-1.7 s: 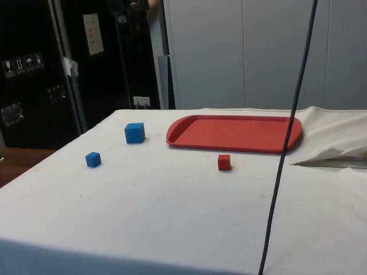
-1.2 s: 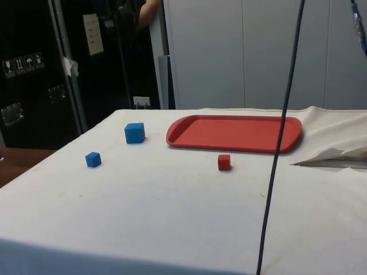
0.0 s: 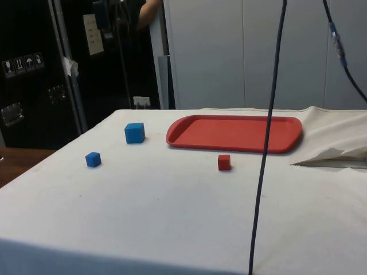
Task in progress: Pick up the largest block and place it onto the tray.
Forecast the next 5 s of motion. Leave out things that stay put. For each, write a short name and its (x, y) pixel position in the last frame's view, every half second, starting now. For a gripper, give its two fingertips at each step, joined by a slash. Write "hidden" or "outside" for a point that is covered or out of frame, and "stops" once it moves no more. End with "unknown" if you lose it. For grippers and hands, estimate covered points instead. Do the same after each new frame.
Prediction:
large blue block: (135, 133) (135, 133) (135, 133) (135, 133) (135, 133) (135, 133) (135, 133) (135, 133) (135, 133) (135, 132) (136, 121)
robot gripper: (111, 49)/(127, 45) (110, 66)/(125, 60) (114, 82)/(127, 73) (121, 97)/(131, 87) (123, 107)/(132, 96) (126, 118)/(134, 108) (128, 129)/(135, 117) (130, 133)/(136, 122) (132, 137)/(136, 127) (132, 138)/(136, 129) (133, 127)/(137, 119)

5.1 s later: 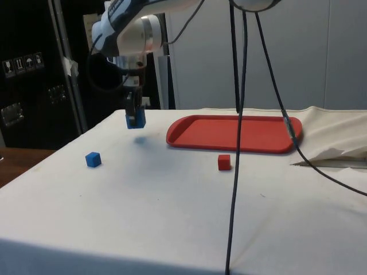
large blue block: (136, 119) (134, 103) (137, 91) (139, 79) (146, 76) (153, 74) (162, 72) (171, 71) (181, 71) (192, 72) (202, 78)
robot gripper: (133, 124)/(137, 116) (131, 108)/(136, 101) (134, 96)/(138, 89) (136, 84)/(141, 78) (144, 81)/(148, 75) (152, 78)/(155, 73) (161, 77)/(162, 71) (171, 76)/(171, 71) (182, 76)/(181, 71) (193, 77)/(191, 72) (203, 84)/(200, 78)

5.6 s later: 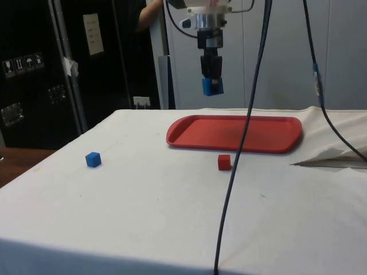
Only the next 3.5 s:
large blue block: (213, 86) (216, 100) (220, 113) (224, 127) stops
robot gripper: (215, 92)/(210, 85) (219, 105)/(213, 98) (223, 119)/(217, 111) (228, 132)/(220, 124) (230, 132)/(219, 122) (229, 128)/(215, 119) (221, 117)/(208, 113) (217, 108)/(204, 105)

